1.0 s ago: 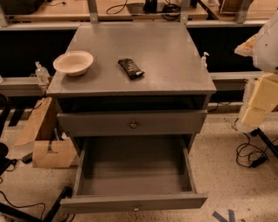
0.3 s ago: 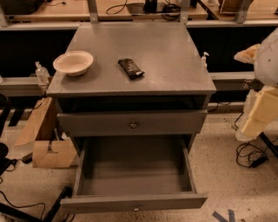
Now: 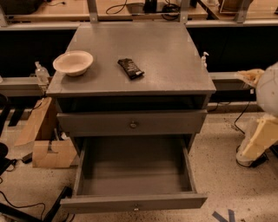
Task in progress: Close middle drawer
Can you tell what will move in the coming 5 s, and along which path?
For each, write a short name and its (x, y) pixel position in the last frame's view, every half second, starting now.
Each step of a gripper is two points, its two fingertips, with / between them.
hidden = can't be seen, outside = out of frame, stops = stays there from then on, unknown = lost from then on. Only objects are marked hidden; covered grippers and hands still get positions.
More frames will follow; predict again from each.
robot gripper: (237, 74)/(240, 160) (229, 94)/(232, 173) (224, 108)/(225, 183) (216, 132)/(214, 190) (208, 156)/(202, 197) (200, 178)/(194, 202) (195, 198)/(195, 203) (194, 199)/(194, 204) (189, 203)/(189, 208) (184, 206)/(184, 211) (180, 211)/(180, 216)

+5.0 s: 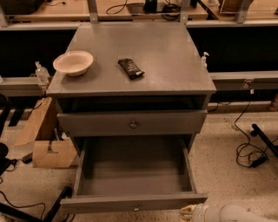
gray wooden drawer with knob: (135, 174) (135, 174) (135, 171) (134, 166) (134, 162) (134, 158) (134, 154) (134, 150) (133, 147) (133, 145) (133, 144)
robot gripper: (180, 211)/(180, 216) (173, 208)/(173, 214) (169, 204)/(169, 210) (166, 198)/(166, 205) (162, 192)/(162, 198) (158, 186)/(157, 190) (155, 180)/(155, 183) (154, 174)/(154, 178) (154, 171)/(153, 174) (154, 167)/(154, 170) (154, 163)/(154, 167)

